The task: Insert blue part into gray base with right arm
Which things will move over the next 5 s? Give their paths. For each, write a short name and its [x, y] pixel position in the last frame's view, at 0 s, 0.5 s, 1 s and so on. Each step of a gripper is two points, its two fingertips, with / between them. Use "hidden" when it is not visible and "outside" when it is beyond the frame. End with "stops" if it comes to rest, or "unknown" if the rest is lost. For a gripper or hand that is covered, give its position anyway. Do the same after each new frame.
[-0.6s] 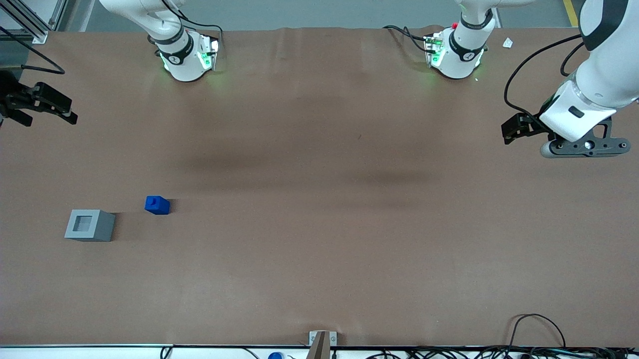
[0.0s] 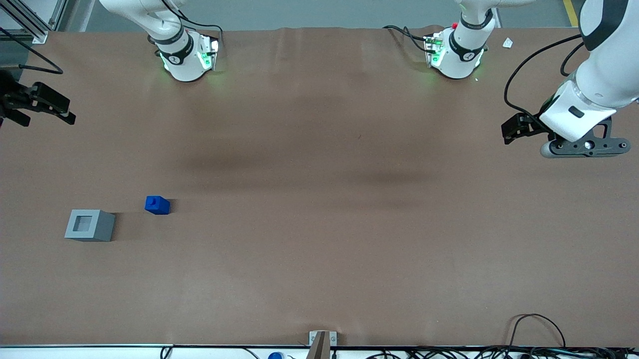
blue part: [157, 204] [157, 204] [157, 204] [157, 204] [157, 204] [152, 207] [113, 208] [72, 209] [74, 214] [76, 219] [76, 220]
gripper: [32, 124]/[74, 121] [55, 162]/[91, 162] [99, 197]/[129, 197] [125, 204]/[150, 205] [144, 207]/[163, 207] [146, 208]/[160, 208] [91, 206]/[107, 207] [55, 213]/[71, 215] [54, 221]/[70, 222] [59, 222]/[75, 222] [62, 223]/[78, 222]

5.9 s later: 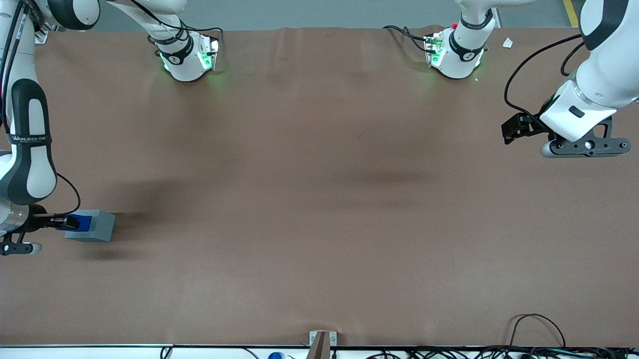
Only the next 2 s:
gripper: [62, 226]/[78, 226] [65, 228]/[80, 228] [57, 230]/[83, 231] [32, 217]/[68, 215] [30, 162]/[69, 161]

